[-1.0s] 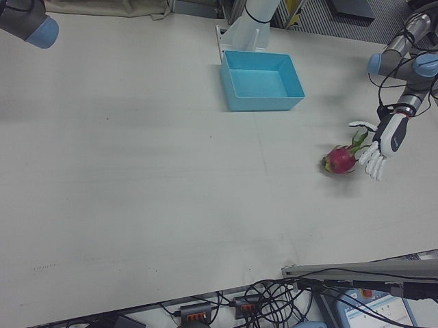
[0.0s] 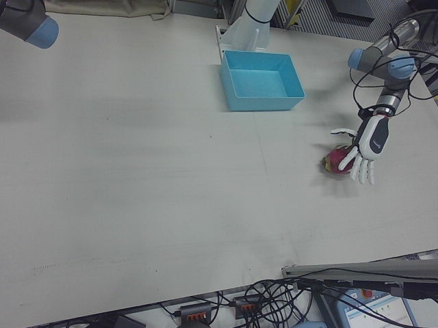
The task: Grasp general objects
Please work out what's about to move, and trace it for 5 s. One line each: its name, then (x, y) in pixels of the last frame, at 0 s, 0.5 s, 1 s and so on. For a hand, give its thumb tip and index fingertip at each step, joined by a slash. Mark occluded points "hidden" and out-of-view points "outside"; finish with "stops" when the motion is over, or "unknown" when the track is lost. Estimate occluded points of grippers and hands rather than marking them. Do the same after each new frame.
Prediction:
pink dragon fruit: (342, 158) (342, 158) (342, 158) (342, 158) (342, 158) (342, 158) (342, 158) (340, 154) (328, 134) (317, 113) (307, 89)
white five-fingered robot hand: (331, 132)/(340, 169) (328, 135)/(333, 170) (323, 138)/(325, 170) (313, 137)/(318, 169) (320, 138)/(327, 173) (324, 141)/(333, 178) (328, 144)/(338, 181) (326, 144)/(331, 172) (317, 122)/(318, 152) (307, 101)/(304, 132) (303, 74)/(286, 105)

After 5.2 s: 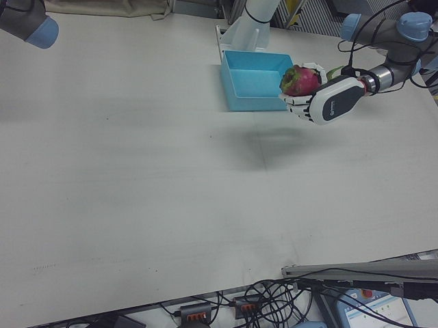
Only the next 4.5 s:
pink dragon fruit: (304, 81) (301, 55) (297, 33) (288, 25) (285, 33) (278, 49) (266, 65) (259, 76) stops
white five-fingered robot hand: (302, 66)/(279, 96) (302, 40)/(277, 71) (300, 18)/(274, 49) (291, 9)/(267, 37) (299, 13)/(260, 44) (308, 32)/(265, 70) (314, 60)/(281, 107) (318, 78)/(291, 132) outside outside

